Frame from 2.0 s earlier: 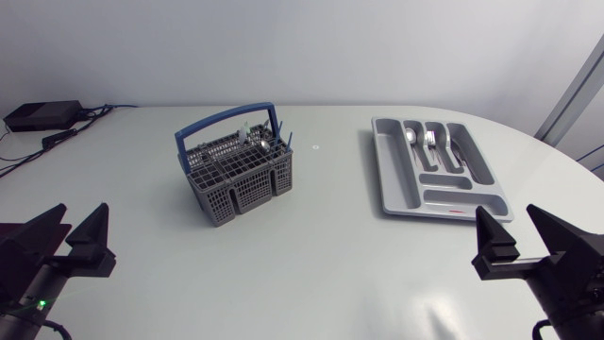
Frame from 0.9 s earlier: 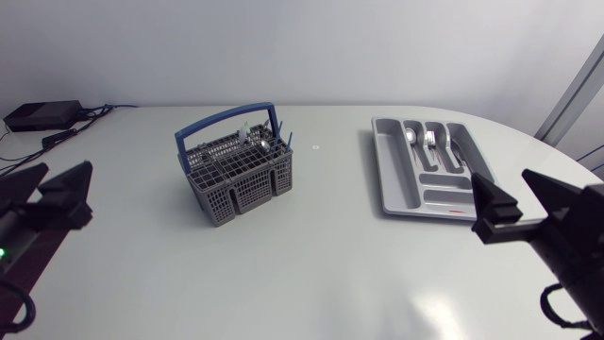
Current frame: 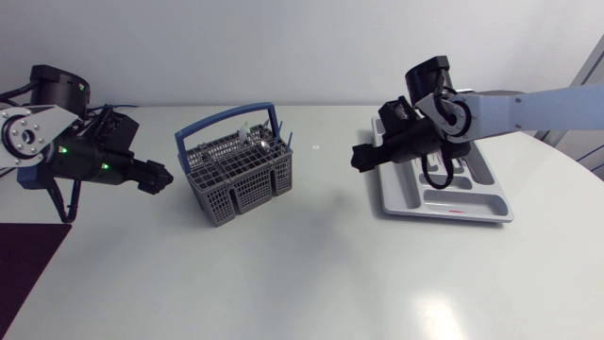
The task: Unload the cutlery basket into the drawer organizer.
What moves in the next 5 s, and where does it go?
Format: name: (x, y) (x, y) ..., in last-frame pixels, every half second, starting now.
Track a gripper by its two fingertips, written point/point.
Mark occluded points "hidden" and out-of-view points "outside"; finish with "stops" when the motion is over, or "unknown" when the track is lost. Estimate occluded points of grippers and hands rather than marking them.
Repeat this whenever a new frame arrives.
gray cutlery basket with blue handle: (238, 172) (238, 172) (236, 172) (245, 175) (265, 184) (272, 186) stops
blue straw: (285, 157) (285, 157) (283, 158) (294, 165) (316, 187) (322, 191) (324, 190) stops
small metal spoon: (266, 156) (266, 156) (265, 156) (274, 163) (295, 179) (302, 182) stops
blue straw: (276, 143) (276, 143) (274, 143) (285, 150) (310, 167) (316, 171) stops
robot's left gripper: (149, 177)/(180, 188) (169, 182)/(179, 184) (183, 182)/(189, 184) (193, 183)/(199, 185) (213, 186)/(219, 189) (203, 179)/(214, 187) (182, 164)/(203, 187) (194, 167)/(216, 199) (196, 165)/(218, 199) stops
robot's right gripper: (350, 165)/(381, 158) (322, 147)/(329, 146) (284, 146)/(287, 146) (294, 171)/(297, 171) (317, 196)/(319, 195) (334, 186)/(352, 179) (333, 184)/(363, 164) (328, 193)/(346, 174) (326, 193)/(338, 180) (325, 185)/(330, 180) (327, 171)/(327, 171)

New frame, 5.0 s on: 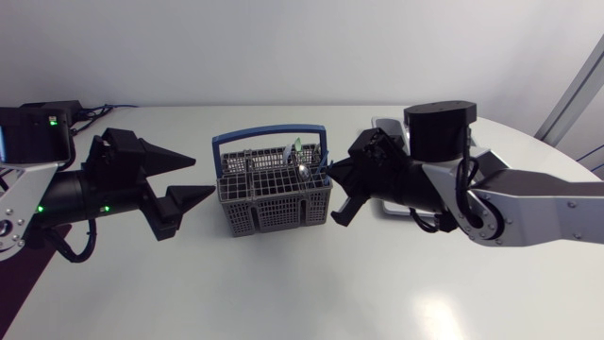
blue straw: (323, 187) (335, 159) (410, 118) (409, 143) (408, 153) (401, 165) (392, 177) (388, 182) stops
robot's left gripper: (198, 168)/(221, 203) (197, 166)/(220, 201) (197, 166)/(220, 202) (200, 168)/(222, 205) (200, 167)/(222, 206) (201, 172)/(223, 212) (205, 170)/(227, 212) (255, 170)/(275, 207) (281, 182)/(308, 197) (291, 169)/(318, 179) (300, 173)/(315, 178)
robot's right gripper: (326, 171)/(327, 171) (341, 136)/(341, 135) (416, 98)/(416, 98) (412, 125)/(413, 125) (409, 136)/(410, 136) (404, 149)/(406, 149) (406, 112)/(435, 109) (392, 153)/(424, 139) (392, 161)/(425, 143) (385, 177)/(417, 159) (386, 180)/(418, 161)

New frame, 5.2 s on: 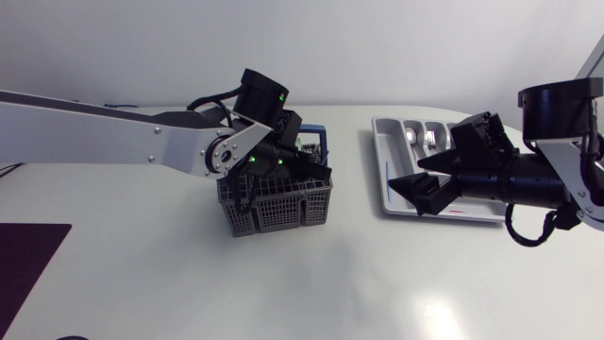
small metal spoon: hidden hidden (304, 162) (314, 182) (326, 206) (334, 223) (336, 228) (347, 226) (388, 215) (443, 199) (457, 198)
robot's left gripper: (306, 173)/(316, 176) (311, 170)/(317, 172) (304, 152)/(311, 154) (307, 153)/(313, 157) (335, 194)/(338, 201) (336, 226)/(337, 234) (336, 230)/(337, 239) (333, 223)/(334, 235) (310, 123)/(330, 145) (312, 154)/(336, 180) (308, 159)/(332, 186)
robot's right gripper: (386, 185)/(418, 165) (387, 187)/(419, 166) (380, 192)/(410, 165) (371, 203)/(399, 161) (353, 242)/(369, 189) (339, 254)/(346, 214) (331, 241)/(333, 227) (329, 235)/(329, 233) (380, 221)/(380, 221) (433, 204)/(433, 204) (453, 196)/(453, 196)

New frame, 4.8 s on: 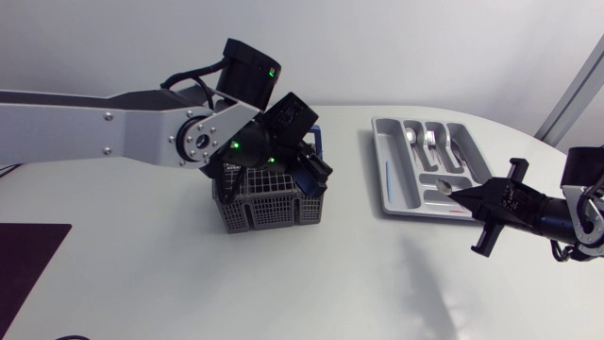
small metal spoon: (458, 195) (455, 202) (453, 209) stops
robot's left gripper: (311, 158)/(335, 185) (302, 157)/(326, 183) (299, 143)/(325, 169) (304, 146)/(330, 172) (307, 149)/(329, 172) (315, 156)/(324, 164) (316, 137)/(323, 144) (311, 112)/(321, 120) (309, 118)/(319, 126) (296, 155)/(321, 178) (294, 164)/(318, 187)
robot's right gripper: (448, 197)/(448, 197) (458, 203)/(458, 203) (456, 208)/(467, 180) (456, 204)/(474, 169) (452, 208)/(474, 172) (451, 209)/(474, 173) (446, 215)/(468, 177) (428, 210)/(456, 168) (392, 207)/(417, 164) (392, 211)/(416, 169) (390, 211)/(414, 170)

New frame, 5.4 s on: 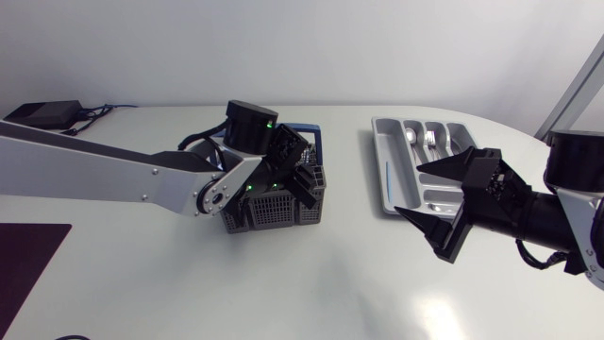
blue straw: hidden hidden hidden hidden (300, 145) (314, 161) (326, 174) (335, 184) (343, 192) (343, 191) (350, 191)
robot's left gripper: (300, 164)/(317, 180) (307, 169)/(314, 175) (309, 170)/(312, 173) (310, 166)/(313, 170) (304, 134)/(308, 138) (312, 138)/(316, 143) (343, 179)/(346, 184) (349, 182)/(352, 187) (349, 184)/(352, 189) (347, 181)/(351, 186) (282, 89)/(314, 106)
robot's right gripper: (392, 210)/(416, 169) (392, 211)/(416, 170) (392, 211)/(416, 170) (392, 211)/(416, 170) (391, 212)/(414, 170) (383, 227)/(403, 182) (352, 227)/(367, 185) (339, 227)/(348, 197) (337, 219)/(341, 206) (336, 211)/(336, 210) (355, 212)/(355, 212)

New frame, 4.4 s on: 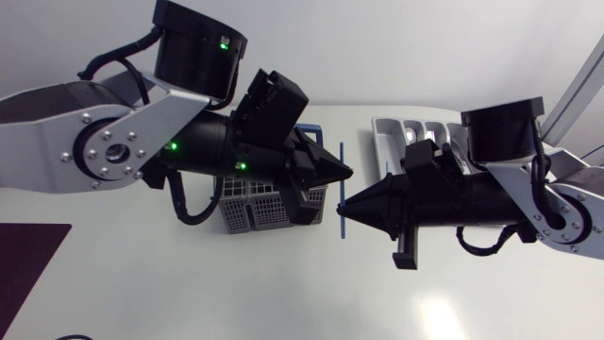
blue straw: (343, 190) (343, 195) (377, 172) (404, 154) (401, 170) stops
robot's left gripper: (349, 182)/(352, 187) (311, 115)/(339, 135) (229, 81)/(268, 104) (212, 125)/(248, 157) (204, 141)/(240, 174) (202, 198)/(225, 229) (225, 225)/(230, 232) (221, 211)/(225, 216) (224, 192)/(228, 196) (218, 197)/(222, 201) (224, 181)/(228, 185)
robot's right gripper: (336, 211)/(337, 210) (344, 215)/(344, 214) (393, 161)/(394, 161) (402, 165)/(403, 165) (388, 161)/(408, 161) (349, 145)/(360, 142) (317, 115)/(318, 115) (317, 151)/(317, 151) (316, 180)/(316, 180) (333, 162)/(333, 162) (321, 162)/(321, 162)

